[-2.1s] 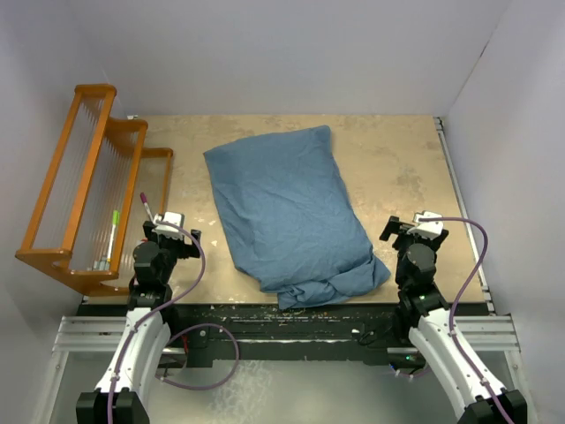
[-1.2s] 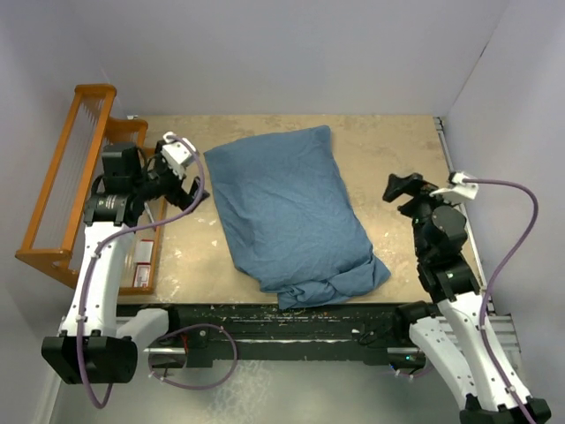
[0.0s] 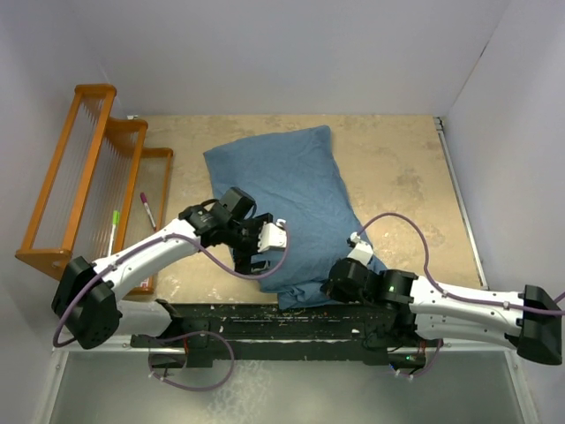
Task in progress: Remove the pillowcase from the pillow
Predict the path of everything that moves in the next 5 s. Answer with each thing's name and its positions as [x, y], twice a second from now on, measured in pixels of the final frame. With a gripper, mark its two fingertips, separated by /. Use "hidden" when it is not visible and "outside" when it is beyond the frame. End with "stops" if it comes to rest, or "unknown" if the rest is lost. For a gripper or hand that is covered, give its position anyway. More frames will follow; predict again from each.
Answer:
blue pillowcase: [290, 216] [289, 214] [285, 209] [279, 193] [279, 188] [276, 186] [276, 191] [273, 195] [273, 195] [272, 192] [268, 190]
robot's left gripper: [264, 243]/[261, 273] [257, 241]/[255, 272] [245, 230]/[247, 259] [248, 232]/[248, 263] [258, 233]/[254, 265] [250, 241]/[250, 244] [261, 215]/[261, 215] [264, 227]/[264, 245] [261, 231]/[257, 262] [261, 230]/[257, 262] [265, 222]/[266, 254]
robot's right gripper: [322, 288]/[322, 288] [303, 261]/[323, 267] [294, 261]/[297, 261] [311, 230]/[311, 230] [295, 200]/[296, 200] [282, 198]/[282, 198] [296, 216]/[299, 217] [310, 236]/[327, 242] [328, 256]/[347, 265] [319, 199]/[319, 199] [299, 169]/[299, 169]

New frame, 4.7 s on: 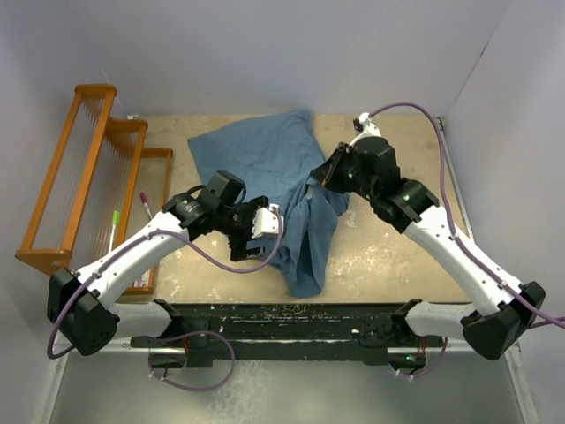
robot's left gripper: [263, 225]/[260, 257] [269, 218]/[274, 250] [268, 229]/[268, 229] [257, 207]/[257, 207] [243, 189]/[256, 217] [266, 222]/[270, 249] [259, 221]/[259, 221] [241, 199]/[241, 199] [232, 185]/[232, 185] [225, 187]/[225, 187] [222, 187]/[222, 187]
robot's right gripper: [313, 172]/[313, 172] [289, 172]/[289, 172] [314, 180]/[314, 180] [338, 188]/[338, 188] [333, 186]/[333, 186] [327, 171]/[327, 171] [327, 174]/[327, 174] [308, 190]/[327, 192] [292, 238]/[316, 225] [288, 244]/[304, 224] [287, 251]/[292, 228]

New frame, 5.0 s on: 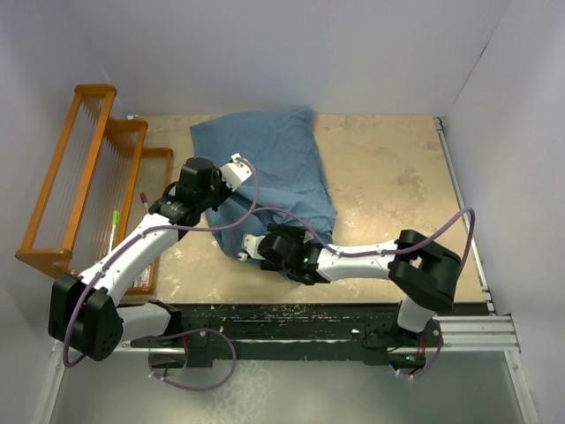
blue pillowcase: [265, 185] [262, 179] [262, 174] [251, 172] [252, 167] [252, 164] [263, 159] [274, 158] [266, 157] [250, 156] [240, 159]
cream pillow: hidden hidden hidden [256, 170] [257, 166] [256, 164] [268, 160] [277, 157] [266, 154] [250, 154] [241, 157]
robot's left gripper: [222, 187]/[222, 187] [222, 188]/[222, 188] [214, 167]/[222, 179] [195, 122]/[220, 165] [229, 149]/[236, 187] [222, 161]/[222, 161] [196, 157]/[196, 157] [201, 168]/[218, 200] [189, 146]/[212, 200] [239, 140]/[246, 174] [232, 138]/[239, 167]
robot's right gripper: [287, 251]/[292, 227] [282, 229]/[284, 221] [282, 182]/[282, 182] [272, 150]/[272, 150] [270, 147]/[270, 147] [273, 148]/[273, 148] [301, 136]/[301, 136] [314, 133]/[314, 133] [303, 130]/[303, 130] [263, 136]/[263, 136] [253, 145]/[253, 145]

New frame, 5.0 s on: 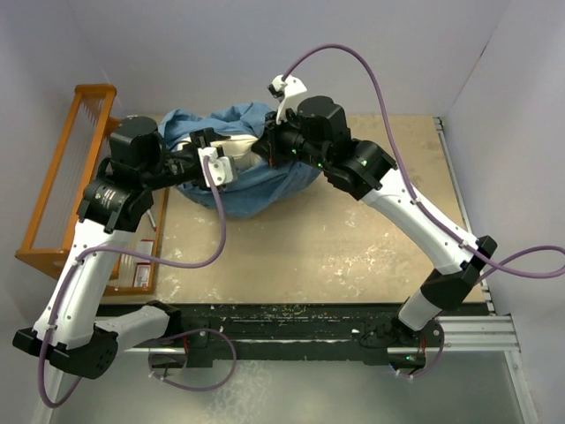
blue pillowcase: [239, 160] [241, 164] [243, 164] [243, 165] [241, 169] [241, 174] [238, 172] [237, 168] [237, 172] [239, 186] [232, 199]
robot's left gripper: [232, 138]/[239, 167] [235, 148]/[237, 167] [231, 158]/[231, 158] [230, 157]/[230, 157] [227, 150]/[227, 150] [227, 141]/[227, 141] [229, 125]/[229, 125] [213, 111]/[213, 111] [212, 113]/[212, 113] [214, 115]/[215, 115] [216, 119]/[216, 119]
robot's right gripper: [253, 145]/[253, 145] [250, 151]/[250, 151] [289, 141]/[303, 139] [278, 151]/[290, 150] [320, 152]/[320, 152] [321, 164]/[321, 164] [318, 179]/[320, 179] [298, 152]/[318, 144] [285, 145]/[285, 145] [316, 191]/[316, 191] [295, 194]/[319, 187]

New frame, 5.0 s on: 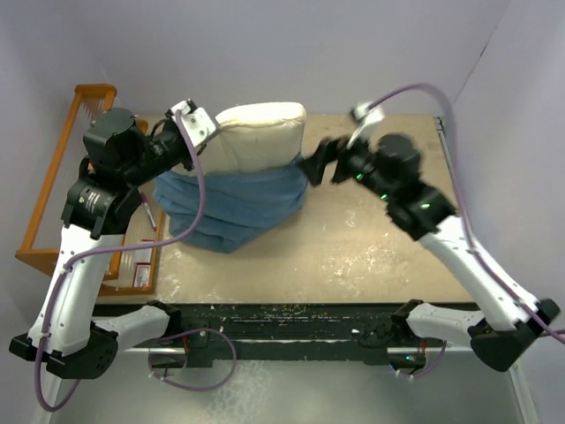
blue pillowcase: [231, 200] [233, 208] [232, 216] [233, 205] [235, 205] [251, 190] [266, 200] [262, 196] [237, 180] [269, 186] [227, 153]
cream pillow: [241, 167] [244, 179] [244, 190] [247, 180] [248, 179] [267, 158] [284, 177] [290, 168] [290, 154] [304, 169] [270, 207]
robot's left gripper: [218, 125]/[218, 125] [231, 147]/[231, 147] [237, 164]/[237, 166] [228, 142]/[242, 182] [227, 146]/[239, 185] [187, 165]/[203, 194] [221, 166]/[230, 196] [233, 177]/[233, 178] [226, 130]/[226, 131] [247, 168]/[247, 168] [247, 143]/[247, 143]
robot's right gripper: [297, 163]/[326, 152] [263, 157]/[283, 121] [262, 179]/[265, 171] [269, 160]/[271, 158] [269, 160]/[271, 159] [300, 144]/[302, 144] [319, 168]/[320, 167] [326, 161]/[328, 160] [325, 157]/[345, 150] [344, 149]/[373, 138] [311, 149]/[338, 130]

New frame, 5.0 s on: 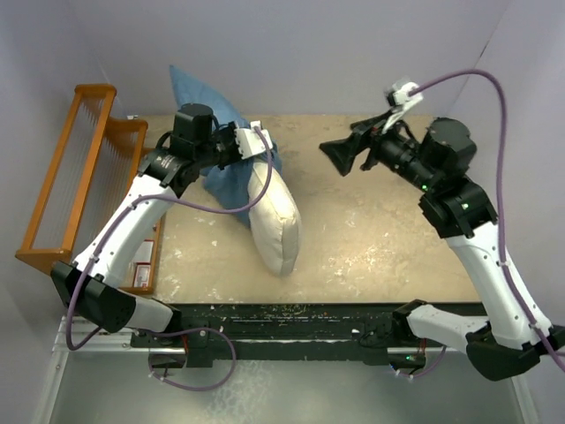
blue pillowcase: [226, 151] [236, 177] [238, 183] [240, 184] [253, 189] [262, 191] [268, 187] [265, 132] [242, 119] [216, 139] [222, 144]
cream pillow: [267, 207] [300, 207] [308, 203] [305, 209] [315, 216] [321, 218] [333, 215] [359, 176] [391, 159] [406, 150] [343, 172]
robot's left gripper: [246, 144]/[246, 144] [260, 161]/[261, 161] [263, 164]/[263, 164] [263, 167]/[263, 167] [235, 139]/[246, 168] [196, 142]/[206, 171] [197, 133]/[197, 133] [152, 57]/[152, 57] [122, 36]/[122, 36] [145, 35]/[145, 35] [216, 68]/[216, 68]
robot's right gripper: [320, 144]/[348, 126] [264, 199]/[287, 178] [283, 203]/[309, 182] [287, 204]/[309, 180] [314, 196]/[315, 195] [322, 201]/[323, 200] [331, 197]/[332, 195] [379, 167]/[382, 166] [431, 166]/[433, 166] [443, 170]/[446, 170] [348, 171]/[350, 170]

